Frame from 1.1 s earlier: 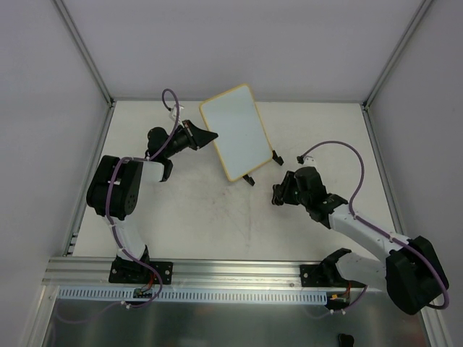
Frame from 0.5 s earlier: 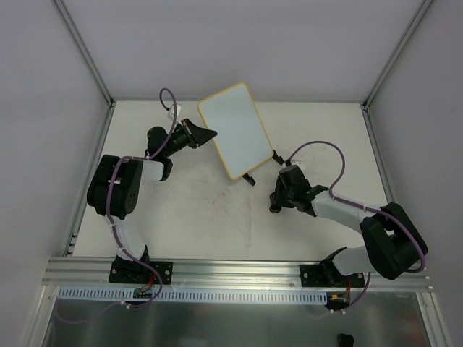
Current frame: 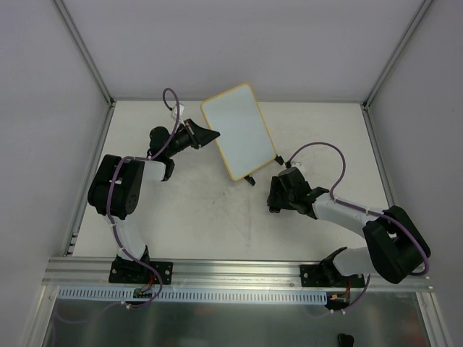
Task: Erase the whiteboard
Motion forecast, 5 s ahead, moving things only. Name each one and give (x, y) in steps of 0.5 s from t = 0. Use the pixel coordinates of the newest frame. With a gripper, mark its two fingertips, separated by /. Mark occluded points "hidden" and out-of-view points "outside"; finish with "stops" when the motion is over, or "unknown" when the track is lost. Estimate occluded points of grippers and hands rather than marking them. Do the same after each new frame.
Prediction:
yellow-framed whiteboard: (239, 132) (243, 132) (244, 129) (248, 130) (247, 133) stops
robot's left gripper: (219, 132)/(219, 132) (224, 132)/(224, 132) (225, 129)/(225, 129) (230, 132)/(230, 132) (228, 137)/(228, 137) (227, 138)/(227, 138) (227, 142)/(228, 142) (226, 146)/(229, 147) (220, 149)/(230, 152) (210, 166)/(219, 168) (192, 176)/(205, 180)
robot's right gripper: (268, 200)/(283, 202) (274, 199)/(289, 201) (283, 196)/(298, 200) (284, 196)/(299, 200) (284, 196)/(299, 200) (285, 195)/(299, 199) (285, 196)/(300, 200) (285, 196)/(300, 200) (284, 195)/(301, 199) (282, 193)/(303, 197) (283, 196)/(305, 198)

